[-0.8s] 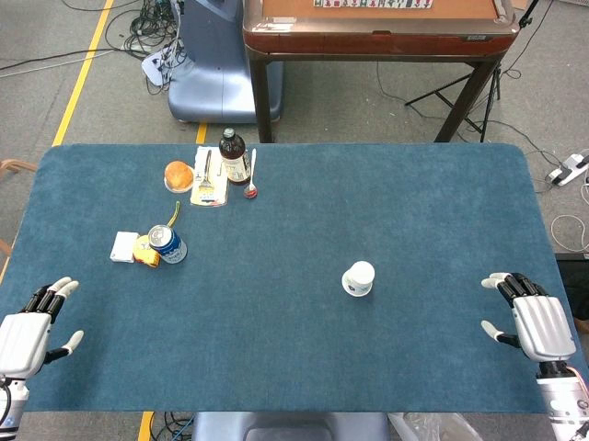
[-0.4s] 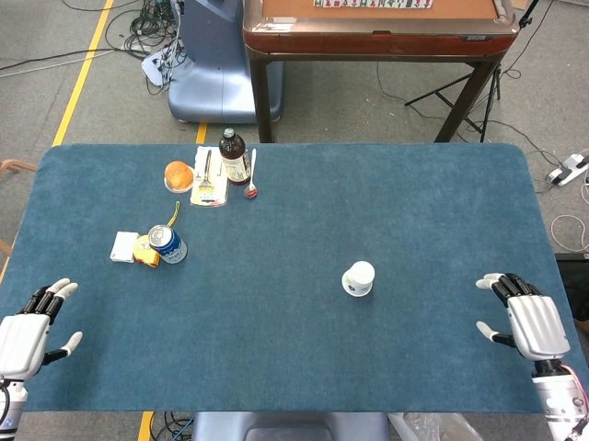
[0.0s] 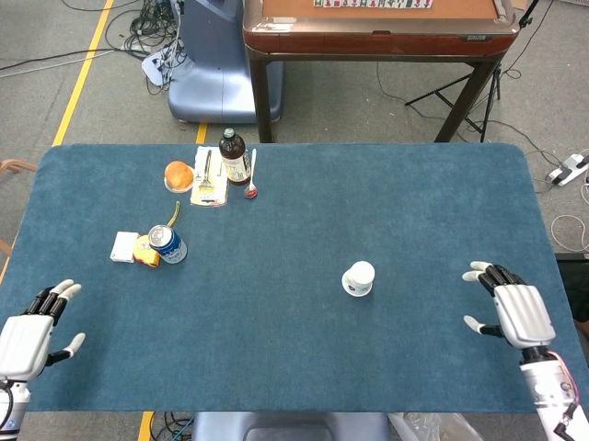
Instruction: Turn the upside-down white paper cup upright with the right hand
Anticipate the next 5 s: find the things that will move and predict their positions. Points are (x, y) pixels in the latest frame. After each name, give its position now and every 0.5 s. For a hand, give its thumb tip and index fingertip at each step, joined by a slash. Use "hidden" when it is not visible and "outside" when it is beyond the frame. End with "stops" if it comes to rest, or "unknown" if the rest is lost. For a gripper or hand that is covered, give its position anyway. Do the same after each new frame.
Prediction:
white paper cup: (358, 278) (358, 278) (358, 278) (358, 278) (358, 278) (358, 278) (359, 278) (357, 278) (374, 284) (389, 290) (408, 289)
left robot hand: (83, 336)/(79, 287) (80, 337)/(77, 288) (76, 337)/(72, 287) (73, 336)/(68, 286) (71, 335)/(65, 286) (69, 335)/(62, 286) (69, 336)/(62, 286) (69, 336)/(62, 287) (73, 338)/(68, 287) stops
right robot hand: (466, 318)/(465, 277) (434, 293)/(427, 253) (405, 291)/(393, 252) (384, 291)/(369, 248) (369, 292)/(353, 243) (363, 292)/(350, 253) (362, 292)/(353, 261) (362, 290)/(357, 261) (380, 295)/(379, 267) (396, 303)/(395, 273) (414, 305)/(410, 261)

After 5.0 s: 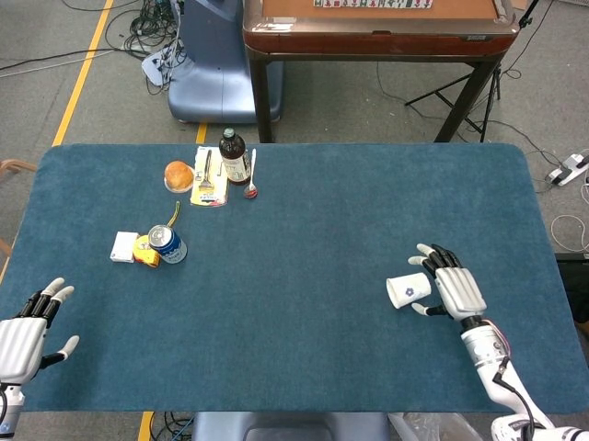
white paper cup: (408, 289) (413, 293) (412, 292) (411, 293) (407, 294) (394, 292) (393, 296) (397, 300) (407, 295) (414, 291) (414, 291)
right robot hand: (414, 305)/(410, 261) (423, 304)/(413, 260) (414, 314)/(401, 271) (410, 312)/(401, 277) (403, 309)/(399, 281) (391, 305)/(392, 279) (391, 309)/(394, 284) (396, 312)/(398, 287) (409, 311)/(410, 270) (434, 314)/(435, 259) (457, 319)/(460, 262)

